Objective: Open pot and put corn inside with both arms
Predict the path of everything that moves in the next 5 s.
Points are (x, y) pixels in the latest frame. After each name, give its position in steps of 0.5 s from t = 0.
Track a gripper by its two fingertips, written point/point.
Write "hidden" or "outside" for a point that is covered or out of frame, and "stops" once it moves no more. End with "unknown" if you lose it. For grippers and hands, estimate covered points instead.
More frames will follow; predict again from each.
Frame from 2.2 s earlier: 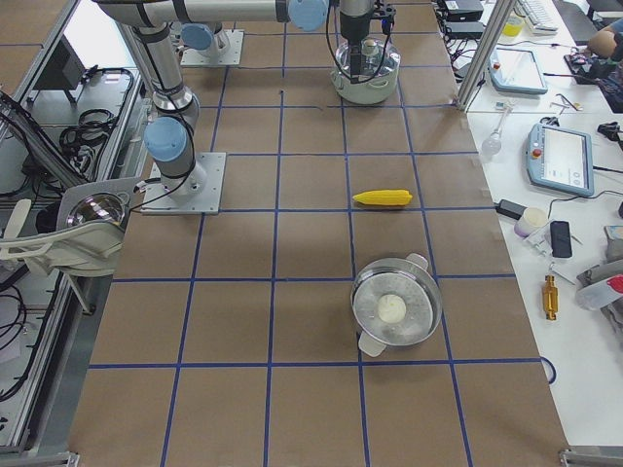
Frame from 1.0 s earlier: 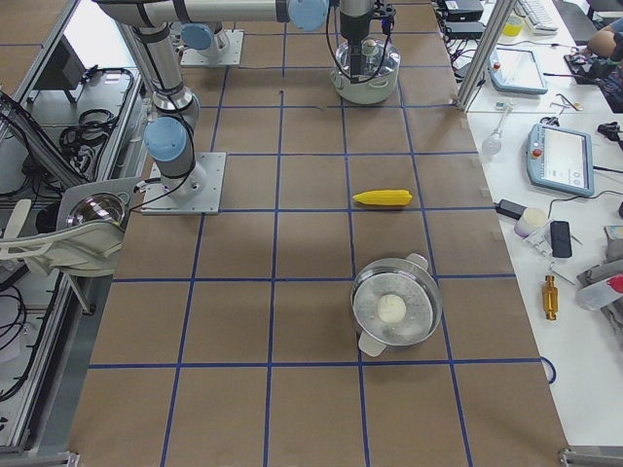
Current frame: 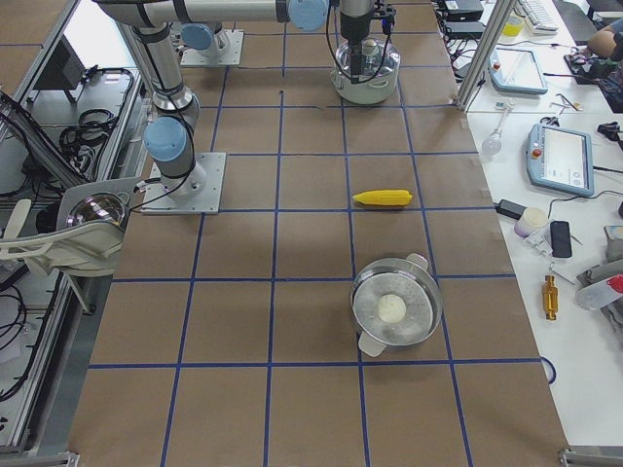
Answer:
glass pot lid: (367, 54) (367, 54) (367, 54) (367, 54) (367, 54) (367, 54) (369, 49) (370, 44) (371, 35) (364, 11) (353, 11)
robot's left gripper: outside outside outside outside (371, 26)/(373, 38) (372, 40)/(374, 53) (374, 44)/(375, 54) (374, 44)/(375, 51) (378, 22)/(379, 28) outside/(372, 3) (359, 1)/(359, 7)
robot's right gripper: (354, 64)/(355, 83) (353, 64)/(354, 83) (353, 64)/(354, 83) (353, 64)/(354, 84) (355, 66)/(355, 86) (364, 92)/(363, 112) (370, 141)/(370, 163) (380, 178)/(382, 200) (386, 187)/(387, 209) (386, 194)/(387, 207) (392, 185)/(393, 195)

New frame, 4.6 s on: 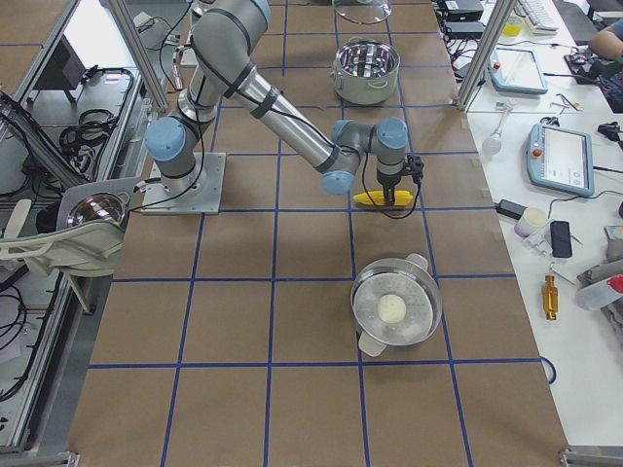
yellow corn cob: (383, 197) (391, 178) (406, 123) (395, 84) (381, 60) (371, 51) (370, 58) (369, 66) stops
glass pot lid: (362, 6) (351, 14) (345, 26) (343, 30) stops
robot's left gripper: outside/(369, 2) (356, 6)/(356, 11) (352, 16)/(352, 22) (351, 19)/(351, 24) (350, 20)/(350, 25) (350, 15)/(351, 24) (352, 2)/(353, 13) outside outside outside outside
robot's right gripper: (386, 195)/(387, 205) (395, 178)/(396, 188) (409, 122)/(411, 130) (397, 80)/(397, 87) (389, 56)/(387, 62) (371, 51)/(370, 57) (365, 52)/(365, 58) (366, 39)/(367, 55) (375, 42)/(376, 59) (379, 59)/(381, 78) (363, 60)/(364, 79)

